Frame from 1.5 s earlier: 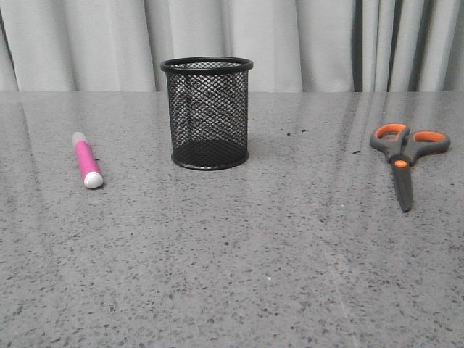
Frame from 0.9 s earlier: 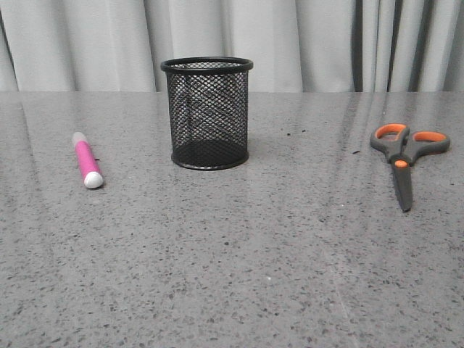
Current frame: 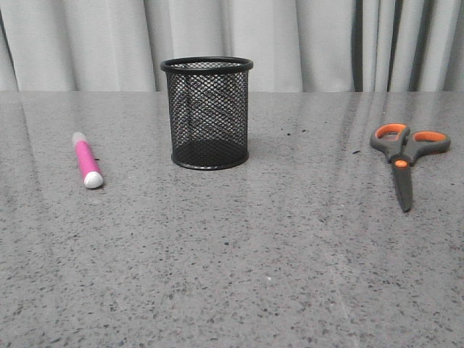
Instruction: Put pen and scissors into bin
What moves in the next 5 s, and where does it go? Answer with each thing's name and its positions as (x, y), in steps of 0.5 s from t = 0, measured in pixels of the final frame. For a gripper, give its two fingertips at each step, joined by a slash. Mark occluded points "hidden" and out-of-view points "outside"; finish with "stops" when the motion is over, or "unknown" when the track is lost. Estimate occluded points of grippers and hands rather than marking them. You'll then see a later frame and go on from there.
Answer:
pink pen: (87, 159) (87, 159) (87, 159) (87, 159) (87, 159) (87, 159) (77, 159) (65, 159) (117, 5) (210, 10) (217, 49)
robot's left gripper: outside outside outside outside (35, 118)/(70, 104) (75, 150)/(111, 148) (84, 156)/(102, 157) (82, 156)/(90, 157) outside outside (238, 26)/(246, 26)

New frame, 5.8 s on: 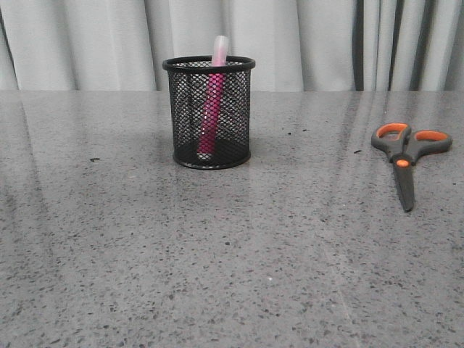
gray and orange scissors: (405, 156) (405, 156) (405, 156) (405, 156) (405, 156) (406, 156) (401, 151) (393, 92) (360, 27) (256, 1) (212, 13)
robot's right gripper: outside outside (431, 87)/outside (379, 134)/(424, 134) (380, 152)/(425, 152) (375, 157)/(419, 157) (378, 153)/(404, 153) (384, 131)/(404, 130) outside outside outside

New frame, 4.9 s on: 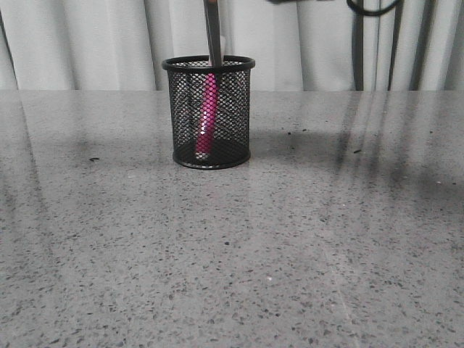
gray and orange scissors: (211, 4) (213, 42) (214, 57) (213, 59) (201, 59) (182, 59) stops
robot's right gripper: outside (193, 12)/(209, 16) (197, 30)/(212, 33) (193, 33)/(209, 35) (187, 32)/(213, 36) outside outside outside stops

